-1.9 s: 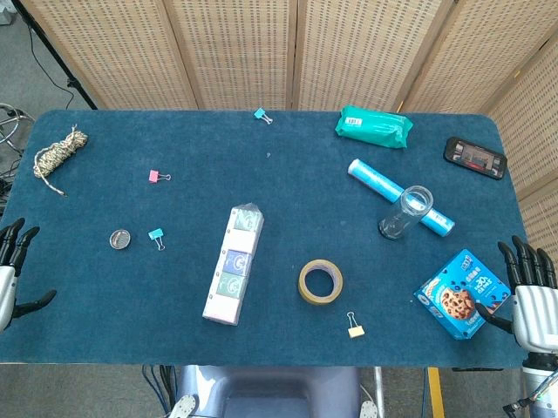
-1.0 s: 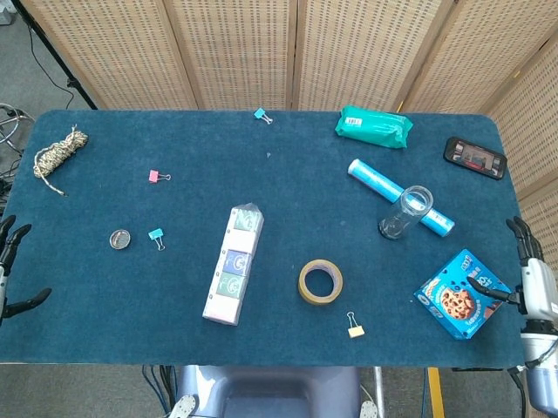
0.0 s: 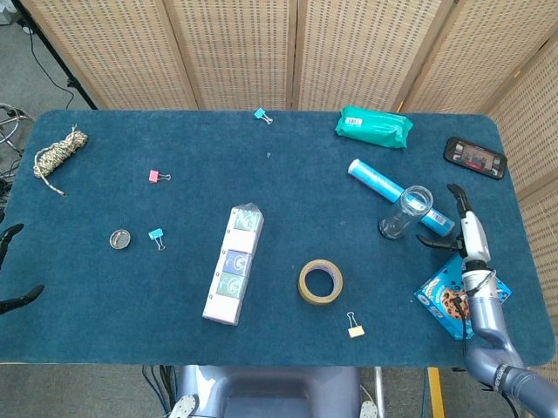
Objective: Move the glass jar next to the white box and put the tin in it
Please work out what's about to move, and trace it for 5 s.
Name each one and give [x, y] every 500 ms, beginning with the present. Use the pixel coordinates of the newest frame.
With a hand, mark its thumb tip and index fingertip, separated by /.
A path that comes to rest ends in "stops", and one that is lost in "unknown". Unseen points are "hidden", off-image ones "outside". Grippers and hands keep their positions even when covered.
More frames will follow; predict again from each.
clear glass jar: [405, 212] [405, 212] [405, 212] [404, 212] [394, 210] [340, 210] [294, 214] [265, 225] [257, 227] [260, 231] [261, 231]
left robot hand: [43, 286]/[23, 226] [38, 285]/[17, 225] [33, 285]/[10, 225] [32, 286]/[8, 226] [34, 286]/[10, 226] [35, 286]/[11, 226] [31, 286]/[7, 226] [34, 287]/[10, 227] stops
right robot hand: [417, 236]/[448, 185] [401, 229]/[430, 179] [398, 226]/[422, 188] [396, 225]/[418, 192] [386, 224]/[408, 190] [333, 226]/[350, 186] [289, 231]/[302, 187] [262, 241]/[272, 199] [254, 245]/[263, 201] [258, 247]/[262, 204] [262, 249]/[263, 205]

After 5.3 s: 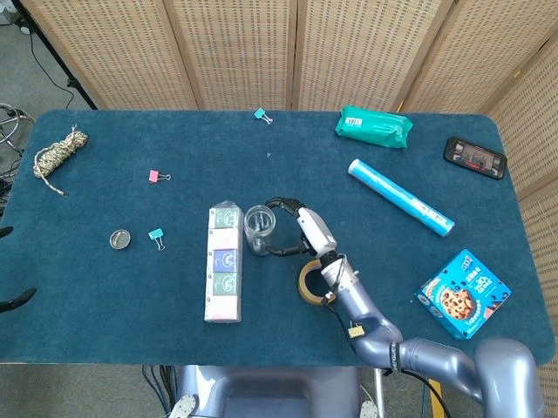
small round metal tin: [119, 239] [119, 239] [119, 239] [119, 239] [119, 239] [119, 239] [120, 239] [121, 239] [122, 239] [126, 228] [166, 212]
left robot hand: [36, 289]/[13, 228] [35, 290]/[11, 228] [41, 286]/[21, 226] [66, 269]/[69, 222] [95, 253]/[104, 225] [107, 245]/[117, 224] [114, 240]/[123, 224] [117, 243]/[124, 231] [118, 241]/[122, 234] [122, 230]/[125, 225] [161, 212]/[165, 208]
right robot hand: [266, 249]/[266, 204] [292, 250]/[294, 191] [393, 248]/[398, 186] [462, 285]/[480, 225] [471, 297]/[493, 237] [472, 298]/[495, 238] [472, 298]/[497, 237] stops

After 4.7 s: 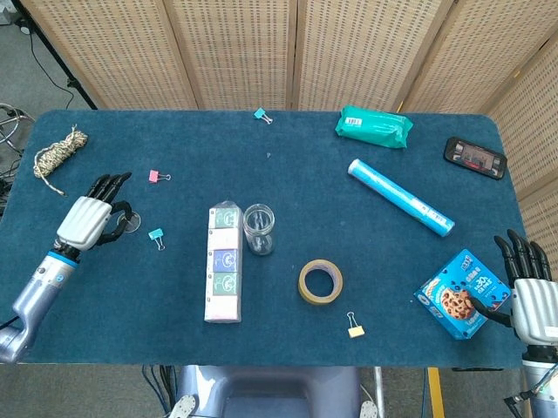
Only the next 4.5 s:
small round metal tin: [129, 221] [190, 206] [233, 203] [250, 211] [256, 215] [258, 217] stops
left robot hand: [125, 223]/[128, 219] [185, 204]/[190, 201] [229, 200]/[235, 197] [248, 209]/[252, 206] [255, 212]/[260, 210] [256, 215]/[261, 213] [256, 216]/[261, 214] [256, 217]/[264, 212] [223, 217]/[237, 184] [120, 254]/[114, 194]
right robot hand: [471, 298]/[495, 237] [476, 296]/[502, 234] [480, 294]/[508, 232] [482, 293]/[511, 232] [486, 293]/[516, 232] [486, 294]/[518, 233] [487, 294]/[520, 233] [488, 295]/[521, 233] [488, 295]/[519, 233] [485, 294]/[510, 232]

